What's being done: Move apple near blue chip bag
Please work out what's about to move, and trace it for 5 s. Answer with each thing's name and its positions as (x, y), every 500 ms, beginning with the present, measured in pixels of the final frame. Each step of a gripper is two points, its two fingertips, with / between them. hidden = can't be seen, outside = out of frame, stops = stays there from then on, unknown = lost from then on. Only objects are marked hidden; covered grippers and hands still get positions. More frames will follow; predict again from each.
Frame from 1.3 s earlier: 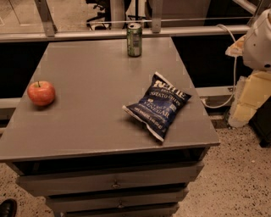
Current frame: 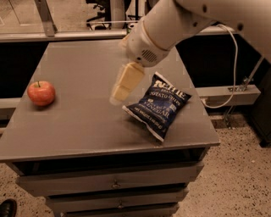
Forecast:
red apple: (41, 93) (41, 93) (41, 93) (41, 93) (41, 93) (41, 93) (41, 93) (56, 80) (72, 70) (85, 64) (111, 52)
robot gripper: (114, 103)/(121, 45) (106, 102)/(113, 46) (97, 102)/(105, 47) (75, 103)/(86, 55) (53, 104)/(68, 62) (39, 108)/(54, 68) (30, 104)/(39, 81) (48, 88)/(54, 70) (64, 78)/(69, 62) (78, 73)/(82, 56) (104, 62)/(108, 44)

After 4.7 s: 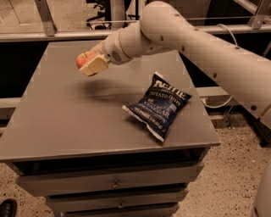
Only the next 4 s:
red apple: (89, 64) (122, 49) (156, 42) (176, 50) (184, 57) (184, 63) (184, 70) stops
robot gripper: (82, 72)/(86, 55) (115, 59)/(120, 42) (148, 51)/(155, 34) (168, 58)/(175, 42) (174, 64)/(182, 50) (175, 71)/(182, 57) (175, 77)/(183, 64) (175, 82)/(190, 61) (175, 86)/(198, 58)

